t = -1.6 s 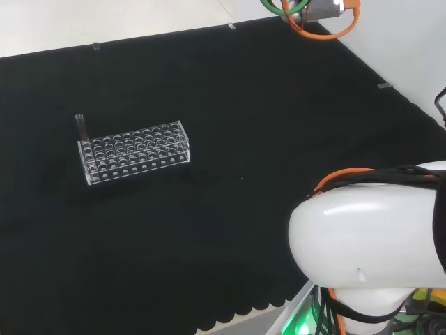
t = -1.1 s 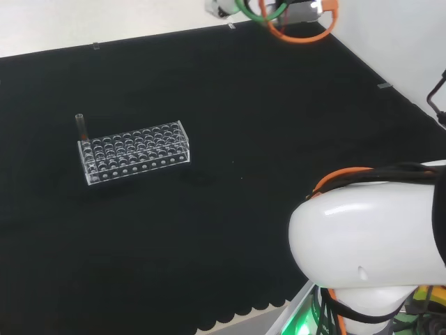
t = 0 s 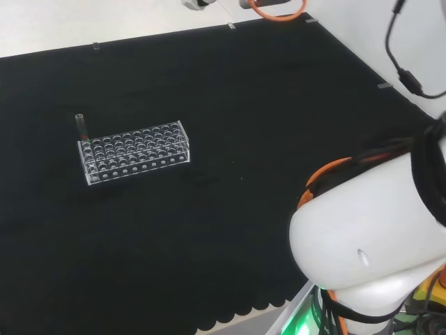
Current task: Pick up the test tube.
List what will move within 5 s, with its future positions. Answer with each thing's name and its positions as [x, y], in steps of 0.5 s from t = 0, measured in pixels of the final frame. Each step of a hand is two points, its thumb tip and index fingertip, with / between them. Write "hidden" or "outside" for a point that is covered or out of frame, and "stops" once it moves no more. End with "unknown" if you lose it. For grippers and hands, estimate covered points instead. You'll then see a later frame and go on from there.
five-fingered robot hand: [185, 3]/[174, 0] [153, 19]/[142, 4] [121, 36]/[110, 9] [92, 56]/[81, 20] [77, 88]/[63, 58] [69, 115]/[53, 91] [74, 128]/[58, 107] [83, 129]/[68, 111] [78, 108]/[70, 95] [96, 132]/[86, 119] [90, 129]/[81, 115]

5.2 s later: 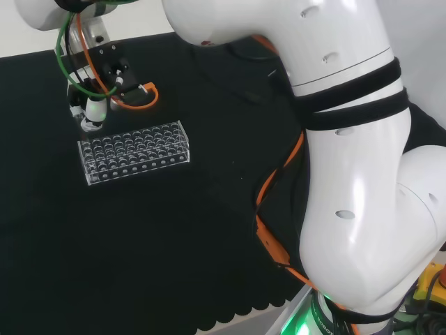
clear glass test tube: [84, 137] [84, 137] [83, 137] [83, 137] [82, 135] [81, 134] [82, 132] [83, 126] [85, 118] [89, 99] [91, 86]
five-fingered robot hand: [86, 126]/[77, 113] [82, 126]/[73, 115] [80, 128]/[71, 118] [79, 130]/[70, 121] [77, 125]/[68, 118] [76, 121]/[67, 114] [77, 117]/[67, 110] [80, 110]/[70, 102] [82, 100]/[71, 92] [83, 84]/[71, 76] [85, 69]/[73, 60]

